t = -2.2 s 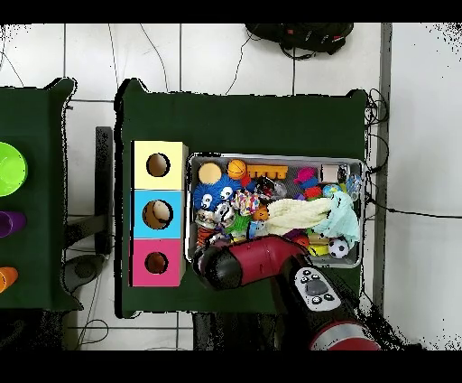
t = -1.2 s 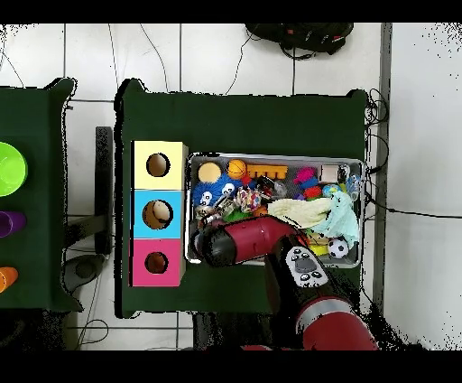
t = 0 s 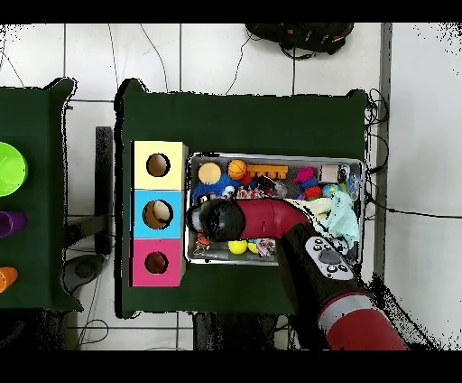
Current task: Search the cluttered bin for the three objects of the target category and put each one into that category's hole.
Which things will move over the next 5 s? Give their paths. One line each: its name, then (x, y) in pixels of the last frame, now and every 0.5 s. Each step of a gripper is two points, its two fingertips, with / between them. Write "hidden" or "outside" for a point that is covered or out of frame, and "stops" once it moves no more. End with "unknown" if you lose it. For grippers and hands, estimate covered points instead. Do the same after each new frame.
gripper: (207, 202)/(211, 216) (187, 208)/(191, 222) (187, 209)/(190, 223) (187, 209)/(191, 222) (186, 223)/(194, 235) (185, 248)/(195, 258) (195, 259)/(204, 269) (194, 258)/(204, 268) (194, 252)/(205, 261) (203, 254)/(213, 261) (203, 256)/(213, 262)

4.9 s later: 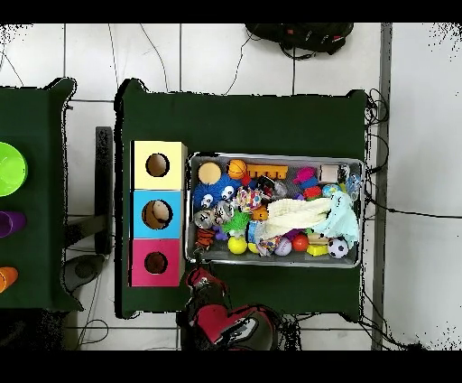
gripper: (204, 256)/(214, 262) (203, 256)/(213, 262) (205, 256)/(215, 263) (227, 266)/(235, 276) (226, 261)/(234, 272) (220, 257)/(226, 269) (214, 257)/(221, 269) (203, 259)/(212, 270) (200, 257)/(209, 267) (219, 252)/(226, 264) (227, 243)/(233, 256)

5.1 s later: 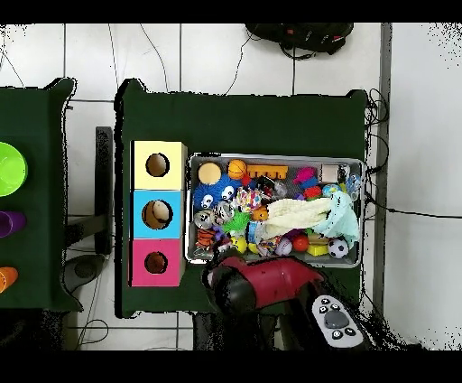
orange and black striped toy: (205, 238) (205, 238) hidden hidden hidden (205, 238) (203, 240) (203, 242) (203, 242) (203, 242) (210, 246)
shiny silver ball: (224, 212) (223, 211) (218, 206) (213, 207) (208, 215) (208, 220) (213, 231) (218, 242) (219, 243) (225, 244) (234, 242)
yellow ball: (238, 245) hidden hidden hidden (238, 245) (238, 245) (238, 245) (238, 245) (240, 246) (245, 244) (251, 241)
gripper: (229, 237)/(234, 249) (228, 211)/(234, 223) (220, 201)/(228, 213) (193, 206)/(204, 216) (192, 213)/(203, 222) (194, 221)/(205, 230) (196, 234)/(207, 243) (196, 237)/(207, 245) (201, 238)/(211, 246) (215, 238)/(225, 247) (224, 242)/(226, 245)

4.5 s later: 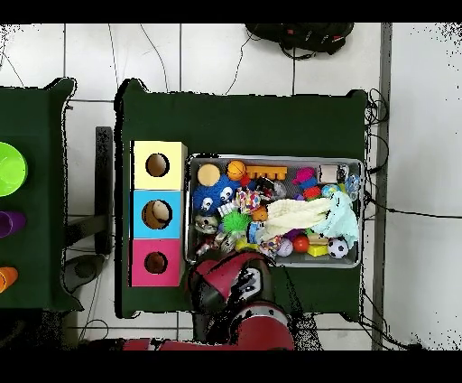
orange and black striped toy: (203, 242) (210, 246) (212, 246) (211, 246) (208, 243) (207, 239) (198, 237) (169, 251) (131, 287) (114, 319) (121, 324)
shiny silver ball: (225, 244) (234, 242) (235, 242) (234, 243) (233, 246) hidden hidden (235, 249) stops
gripper: (217, 238)/(226, 247) (225, 243)/(226, 244) (224, 243)/(226, 245) (219, 245)/(220, 246) (211, 244)/(213, 245) (215, 237)/(216, 238) (197, 240)/(198, 242) (164, 260)/(165, 262) (129, 306)/(131, 307) (120, 335)/(122, 336) (132, 320)/(133, 321)

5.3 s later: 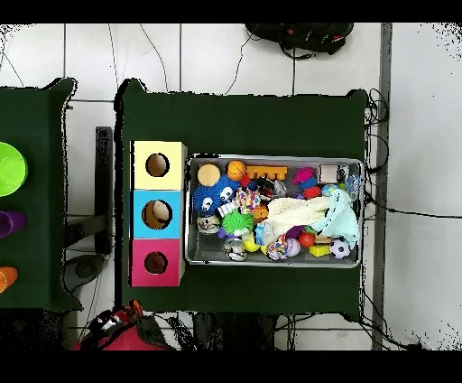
orange and black striped toy: (134, 309) (152, 303) (155, 309) (156, 311) (163, 299) (167, 295) (162, 293) (155, 281) (151, 270) (145, 273) (140, 279)
gripper: (141, 311)/(143, 313) (162, 305)/(163, 306) (161, 313)/(163, 315) (164, 314)/(165, 316) (171, 299)/(172, 301) (174, 295)/(175, 297) (169, 294)/(170, 296) (157, 281)/(158, 284) (153, 273)/(154, 276) (148, 275)/(149, 277) (148, 283)/(149, 285)

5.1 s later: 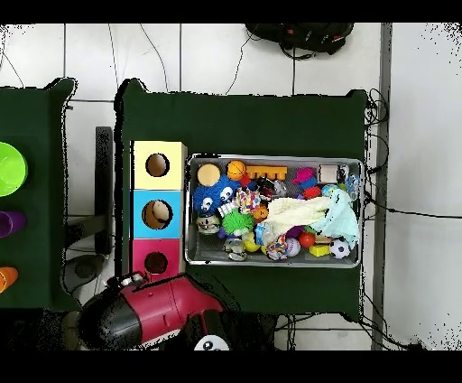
orange and black striped toy: (139, 280) (155, 275) (166, 253) (161, 241) (137, 251) (133, 255) (142, 258) (158, 268) (160, 273) stops
gripper: (149, 283)/(150, 285) (162, 277)/(163, 279) (174, 255)/(175, 257) (166, 241)/(167, 243) (147, 256)/(148, 257) (139, 257)/(141, 259) (148, 261)/(149, 263) (170, 272)/(171, 274) (165, 278)/(166, 280) stops

